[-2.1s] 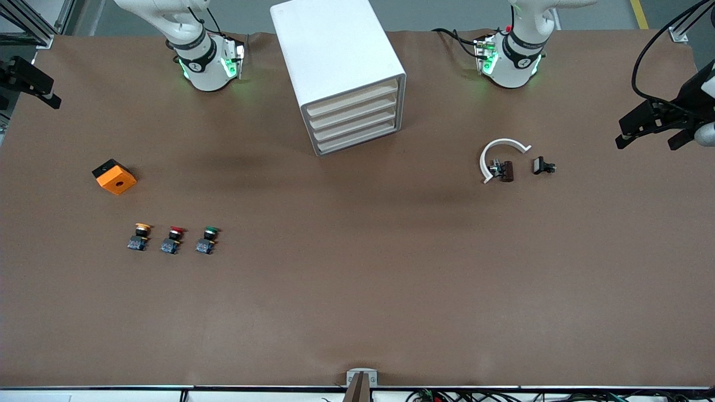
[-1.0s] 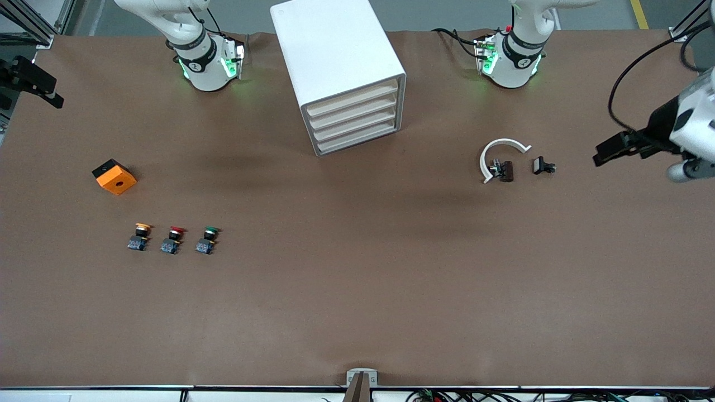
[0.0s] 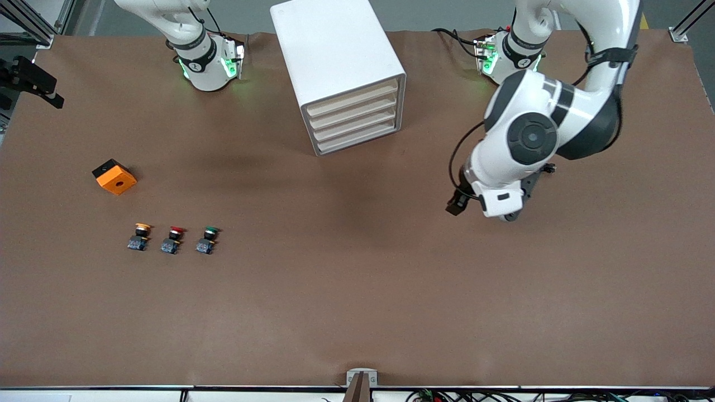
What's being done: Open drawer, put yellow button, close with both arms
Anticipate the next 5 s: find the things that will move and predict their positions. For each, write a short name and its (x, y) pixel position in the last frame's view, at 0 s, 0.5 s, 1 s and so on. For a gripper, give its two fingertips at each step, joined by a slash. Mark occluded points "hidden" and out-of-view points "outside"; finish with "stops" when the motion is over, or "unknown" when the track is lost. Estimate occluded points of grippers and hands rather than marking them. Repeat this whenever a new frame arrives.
robot's left gripper: (451, 203)/(468, 172) (423, 163)/(434, 130) (406, 139)/(416, 109) (392, 127)/(403, 100) (390, 123)/(401, 100) (386, 122)/(392, 105) (383, 112)/(387, 101) (376, 102)/(379, 91) (374, 95)/(376, 88) (374, 92)/(374, 90) (377, 99)/(378, 97)
robot's right gripper: (13, 106)/(61, 105) (12, 106)/(61, 105) (11, 106)/(60, 105) (16, 114)/(63, 113) (31, 143)/(76, 143) (11, 170)/(53, 175) (36, 196)/(72, 204) (71, 221)/(102, 229) (96, 228)/(124, 237) (116, 237)/(142, 245) (123, 237)/(149, 245)

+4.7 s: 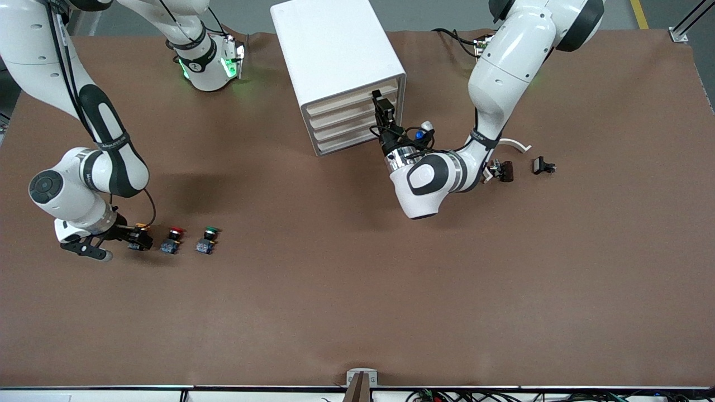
yellow push button: (140, 237) (140, 237) (135, 238) (130, 230) (152, 205) (185, 174) (236, 135) (295, 93) (333, 74) (364, 94) (374, 112)
white drawer: (341, 63) (350, 82) (354, 93) (355, 94) (356, 96) (357, 100) (363, 109) (370, 119) (369, 123) stops
robot's left gripper: (374, 93)/(374, 90) (383, 108)/(384, 106) (387, 117)/(388, 115) (389, 119)/(389, 116) (392, 120)/(392, 117) (389, 121)/(389, 118) (397, 132)/(398, 129) (406, 142)/(407, 139) (410, 146)/(411, 143) (423, 159)/(430, 143) (436, 166)/(445, 142)
robot's right gripper: (120, 238)/(146, 246) (129, 237)/(149, 243) (133, 241)/(144, 244) (118, 233)/(130, 238) (150, 207)/(162, 215) (182, 173)/(193, 185) (224, 133)/(232, 148) (292, 91)/(297, 106) (331, 74)/(334, 88) (364, 93)/(366, 107) (372, 109)/(374, 123)

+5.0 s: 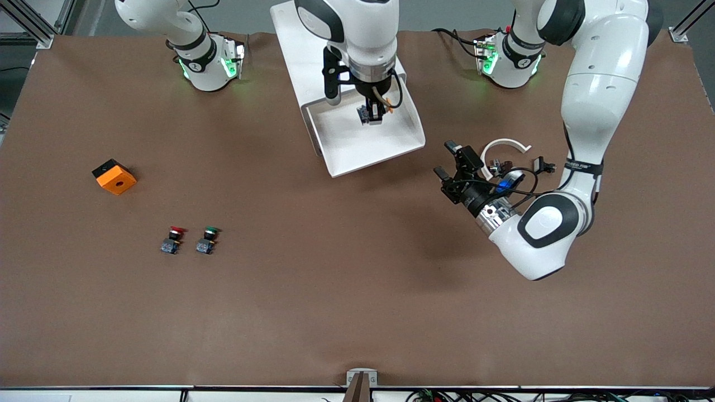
yellow push button: (374, 112) (380, 123) (384, 130) (387, 133) (389, 135) (390, 135) (390, 135) (390, 135) (390, 135) (390, 135) hidden
robot's left gripper: (436, 166)/(445, 142) (472, 179)/(489, 149) (512, 202)/(540, 177) (535, 206)/(572, 194) (553, 204)/(591, 198) (608, 193)/(650, 190) (620, 172)/(666, 171) (585, 174)/(627, 174) (505, 204)/(541, 198) (428, 205)/(460, 195) (388, 193)/(419, 181)
robot's right gripper: (372, 109)/(374, 123) (381, 124)/(382, 137) (383, 126)/(383, 139) (387, 130)/(387, 143) (388, 130)/(388, 147) (380, 121)/(385, 151) (350, 128)/(372, 154) (287, 149)/(320, 168) (194, 183)/(235, 191) (85, 198)/(128, 200) (41, 185)/(84, 189)

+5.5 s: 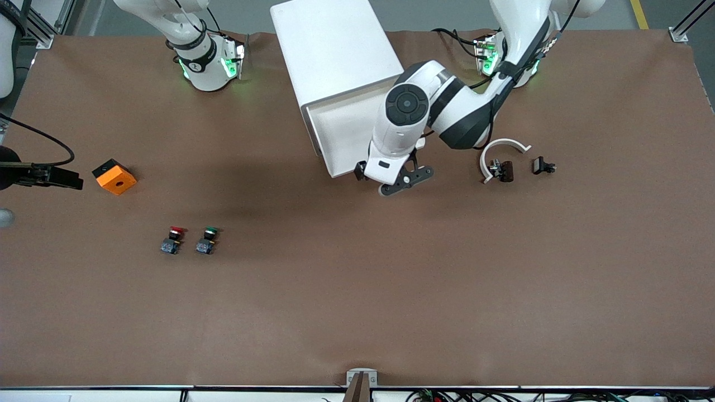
white drawer: (365, 125) (361, 116) (355, 105) (347, 83) (343, 73) (342, 69) (341, 65) stops
robot's left gripper: (366, 176)/(396, 163) (358, 169)/(387, 156) (347, 158)/(376, 145) (336, 143)/(364, 129) (331, 135)/(359, 122) (327, 129)/(355, 116) (325, 128)/(352, 113) (323, 128)/(350, 113) (320, 127)/(347, 111) (335, 154)/(360, 135) (389, 189)/(419, 173)
robot's right gripper: (34, 181)/(80, 185) (34, 178)/(80, 182) (31, 174)/(77, 179) (21, 163)/(69, 169) (15, 157)/(60, 162) (17, 148)/(61, 153) (22, 141)/(65, 146) (20, 126)/(63, 131) (14, 126)/(59, 130) stops

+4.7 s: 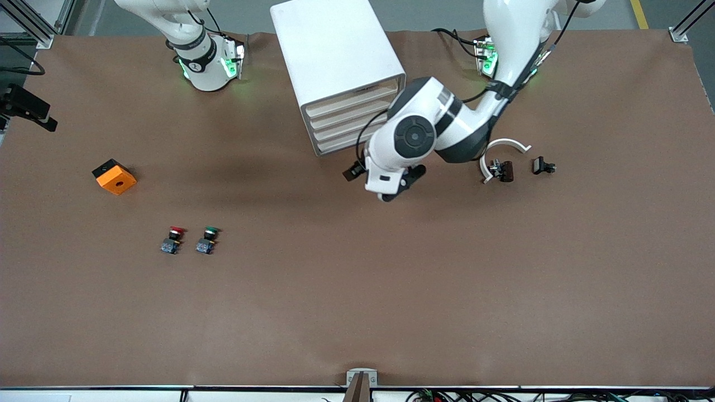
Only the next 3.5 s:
robot's left gripper: (352, 171)/(378, 152) (425, 194)/(458, 181) (545, 189)/(583, 184) (636, 178)/(680, 177) (636, 168)/(683, 168) (625, 168)/(673, 170) (633, 157)/(683, 158) (625, 150)/(675, 151)

